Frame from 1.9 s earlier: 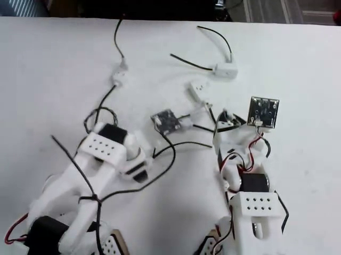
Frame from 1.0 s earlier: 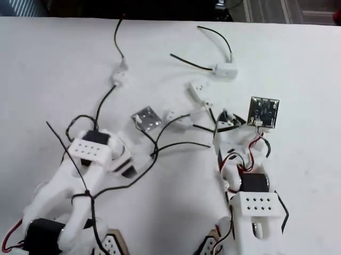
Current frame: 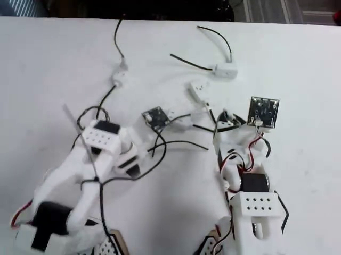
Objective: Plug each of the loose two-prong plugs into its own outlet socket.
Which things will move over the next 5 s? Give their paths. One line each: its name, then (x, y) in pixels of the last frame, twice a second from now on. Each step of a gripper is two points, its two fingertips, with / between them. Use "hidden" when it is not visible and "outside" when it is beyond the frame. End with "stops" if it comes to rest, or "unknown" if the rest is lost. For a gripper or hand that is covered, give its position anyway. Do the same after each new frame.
white outlet socket with curved black cord: (134, 156) (131, 150) (128, 147) (127, 155) (127, 154) (126, 150) (125, 146) (144, 150) (157, 156) (148, 147) (148, 147)
white two-prong plug with black cord: (226, 115) (226, 115) (226, 115) (226, 115) (226, 115) (226, 115) (226, 115) (230, 115) (233, 115) stops
left gripper: (137, 175)/(127, 155) (131, 156)/(122, 139) (125, 142)/(118, 127) (122, 152)/(117, 136) (124, 164)/(120, 146) (123, 160)/(120, 143) (123, 155)/(119, 140) (143, 162)/(137, 145) (155, 165)/(148, 149) (138, 147)/(132, 134) (141, 151)/(136, 137)
right gripper: (223, 112)/(231, 114) (223, 112)/(231, 114) (223, 112)/(231, 114) (223, 112)/(231, 114) (223, 112)/(231, 114) (223, 112)/(231, 114) (223, 112)/(231, 114) (227, 112)/(235, 114) (230, 112)/(239, 114) stops

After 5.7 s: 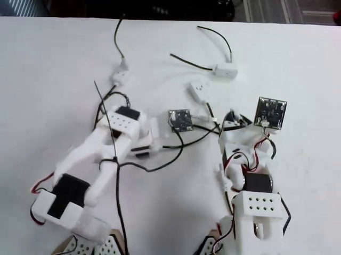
white outlet socket with curved black cord: (148, 147) (151, 150) (160, 153) hidden hidden hidden hidden hidden hidden hidden hidden
white two-prong plug with black cord: (233, 115) (233, 115) (233, 115) (216, 122) (187, 134) (159, 146) (152, 146) (150, 142) (148, 140) (148, 140) (149, 143)
white two-prong plug with black cord: (203, 118) (203, 116) (201, 112) stops
left gripper: (144, 157)/(142, 141) (153, 161)/(147, 144) (166, 166)/(157, 148) (156, 166)/(146, 152) (130, 163)/(122, 156) (104, 161)/(99, 160) (99, 161)/(94, 161) stops
right gripper: (230, 112)/(239, 114) (230, 112)/(239, 114) (230, 112)/(239, 114) (213, 121)/(221, 121) (184, 137)/(191, 133) (154, 152)/(161, 145) (148, 152)/(154, 145) (147, 148)/(153, 141) stops

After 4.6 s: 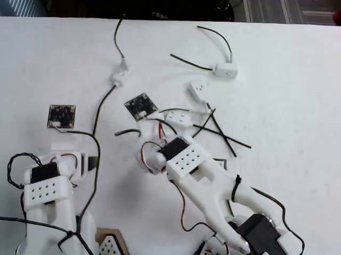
white two-prong plug with black cord: (149, 140) (149, 143) (149, 143) (150, 147) (146, 151) (144, 152) (160, 135) (196, 96) (219, 74) (221, 77) hidden
right gripper: (145, 146)/(151, 139) (145, 148)/(152, 141) (145, 148)/(151, 140) (147, 152)/(152, 144) (144, 155)/(149, 147) (142, 156)/(146, 147) (157, 139)/(162, 131) (196, 101)/(200, 92) (224, 80)/(225, 69) (218, 87)/(220, 74) (199, 104)/(205, 89)

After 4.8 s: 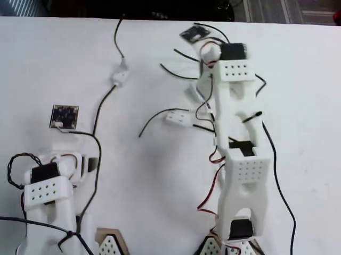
white two-prong plug with black cord: (200, 111) (200, 111) (200, 112) (199, 116) (194, 125) (192, 145) (191, 152) (192, 156) (193, 161) (195, 162) (196, 134)
right gripper: (200, 93)/(209, 81) (198, 116)/(201, 99) (199, 120)/(202, 105) (197, 121)/(201, 110) (193, 131)/(198, 122) (191, 150)/(196, 141) (188, 157)/(194, 149) (190, 160)/(195, 152) (191, 165)/(197, 157) (193, 166)/(199, 158) (193, 139)/(200, 133)

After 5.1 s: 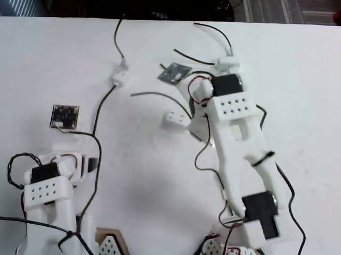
white two-prong plug with black cord: (196, 127) (172, 134) (154, 138) (147, 142) (174, 118) (228, 97) (246, 92) (248, 91) (248, 91) (248, 91) (244, 94)
white outlet socket with straight black cord: (178, 120) (178, 120) (178, 120) (178, 120) (178, 120) (178, 120) (178, 120) (177, 122) (174, 127) (172, 136) (172, 141)
left gripper: (99, 163)/(94, 163) (106, 145)/(101, 143) (129, 131)/(121, 128) (145, 138)/(120, 126) (140, 134)/(110, 125) (152, 139)/(136, 119) (173, 136)/(168, 114) (177, 133)/(175, 115) (174, 136)/(173, 120) (177, 143)/(169, 128) (174, 137)/(166, 124)
right gripper: (192, 132)/(200, 126) (167, 139)/(176, 133) (149, 145)/(158, 138) (142, 148)/(151, 141) (169, 122)/(178, 117) (221, 98)/(231, 99) (241, 93)/(250, 96) (243, 92)/(252, 96) (243, 92)/(252, 96) (243, 92)/(252, 96) (239, 96)/(249, 98)

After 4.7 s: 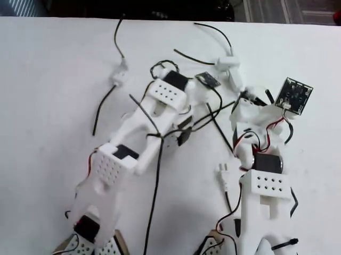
white two-prong plug with black cord: (248, 91) (242, 96) (204, 113) (171, 123) (162, 127) (163, 128) (162, 128) (161, 128) (159, 113) (150, 113) (140, 118)
white outlet socket with straight black cord: (173, 139) (170, 142) (170, 142) hidden hidden hidden hidden hidden hidden hidden (147, 114)
left gripper: (180, 145)/(169, 132) (170, 132)/(163, 119) (139, 119)/(132, 114) (107, 150)/(102, 148) (102, 160)/(97, 159) stops
right gripper: (243, 92)/(252, 96) (237, 99)/(246, 100) (199, 116)/(208, 113) (167, 130)/(175, 125) (159, 134)/(167, 128) (160, 134)/(168, 128) (159, 135)/(167, 129) (158, 135)/(166, 129) (156, 119)/(164, 113) (147, 118)/(155, 112) (138, 122)/(145, 116)

